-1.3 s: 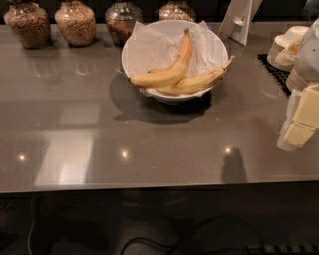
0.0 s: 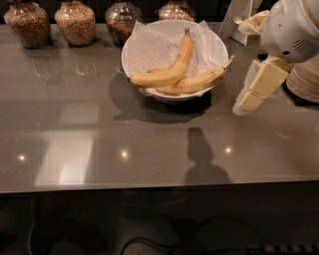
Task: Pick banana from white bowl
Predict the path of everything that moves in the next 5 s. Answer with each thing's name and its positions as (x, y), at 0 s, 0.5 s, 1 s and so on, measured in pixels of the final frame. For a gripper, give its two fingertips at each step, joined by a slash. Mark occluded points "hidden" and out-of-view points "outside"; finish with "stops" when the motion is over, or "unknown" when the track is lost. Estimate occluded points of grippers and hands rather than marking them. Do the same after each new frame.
robot gripper: (239, 112)/(240, 29) (225, 103)/(222, 21) (211, 94)/(204, 14) (200, 86)/(187, 8) (190, 78)/(176, 23) (180, 73)/(170, 44) (176, 81)/(165, 54) (172, 88)/(160, 59) (168, 89)/(156, 61) (166, 90)/(155, 64) (164, 90)/(155, 71)

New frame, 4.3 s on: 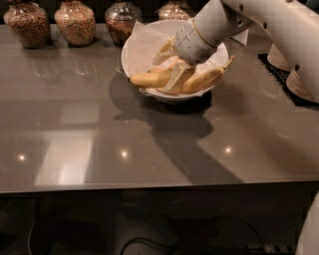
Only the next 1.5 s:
yellow banana: (161, 77) (161, 77) (160, 75) (162, 70)
robot gripper: (166, 90)/(155, 62) (165, 90)/(155, 69) (164, 88)/(157, 71) (167, 84)/(160, 66)

